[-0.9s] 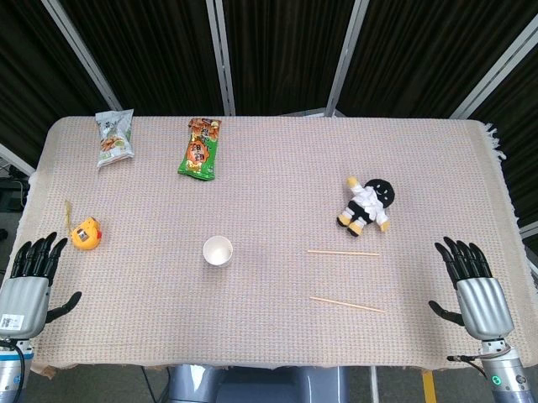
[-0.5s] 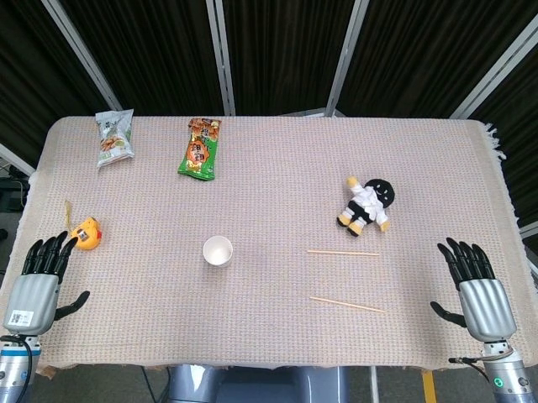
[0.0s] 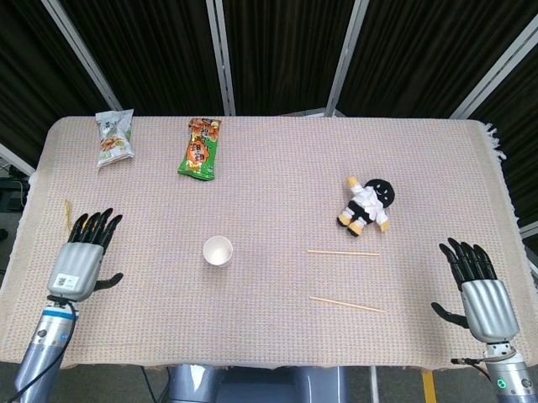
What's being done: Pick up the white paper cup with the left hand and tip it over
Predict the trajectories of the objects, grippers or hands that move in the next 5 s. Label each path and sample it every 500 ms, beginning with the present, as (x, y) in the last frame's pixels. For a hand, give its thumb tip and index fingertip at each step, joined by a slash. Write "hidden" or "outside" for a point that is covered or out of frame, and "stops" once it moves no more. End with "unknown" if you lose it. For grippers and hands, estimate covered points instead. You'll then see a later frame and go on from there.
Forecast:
white paper cup: (218, 251) (218, 251) (218, 251) (217, 253) (207, 257) (191, 259) (192, 253) (192, 253) (193, 252) (207, 252) (211, 254)
left robot hand: (121, 275)/(120, 217) (175, 271)/(184, 220) (209, 268)/(220, 223) (220, 270)/(229, 235) (206, 272)/(211, 245) (184, 271)/(187, 247) (187, 270)/(194, 217) (197, 268)/(206, 228) (198, 267)/(205, 237) (212, 265)/(215, 240) (219, 266)/(217, 241)

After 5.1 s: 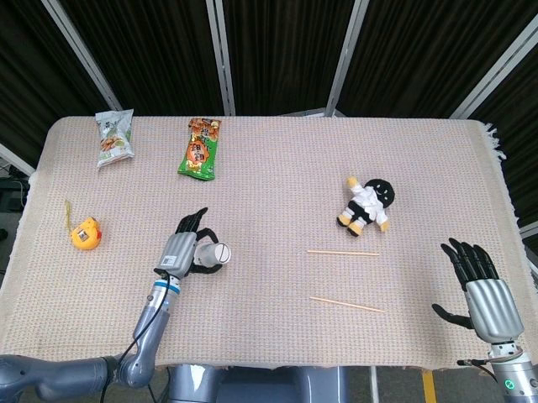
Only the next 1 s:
white paper cup: (212, 254) (197, 254) (197, 254)
left robot hand: (220, 266)/(217, 242) (192, 267)/(190, 233) (175, 264)/(164, 210)

